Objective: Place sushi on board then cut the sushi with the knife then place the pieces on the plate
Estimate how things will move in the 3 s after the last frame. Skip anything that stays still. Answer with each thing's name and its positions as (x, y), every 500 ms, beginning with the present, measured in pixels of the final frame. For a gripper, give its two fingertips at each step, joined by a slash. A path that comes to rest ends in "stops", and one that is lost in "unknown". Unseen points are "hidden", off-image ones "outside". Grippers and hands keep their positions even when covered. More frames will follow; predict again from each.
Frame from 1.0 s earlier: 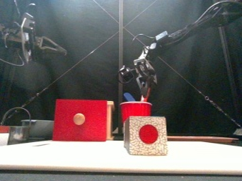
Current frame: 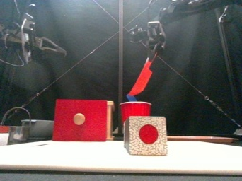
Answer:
red plastic knife: (142, 78) (138, 73) (133, 64) (129, 49) (126, 43) (124, 47) (124, 49)
robot's left gripper: (60, 49)/(60, 49) (63, 42)/(63, 42) (74, 47)/(72, 39) (82, 42)/(75, 24) (93, 45)/(88, 29) (96, 51)/(93, 36) (99, 55)/(96, 42)
robot's right gripper: (149, 55)/(149, 56) (152, 49)/(152, 50) (156, 50)/(156, 52) (157, 31)/(156, 33) (159, 32)/(158, 34) (158, 36)/(158, 37) (158, 37)/(157, 39)

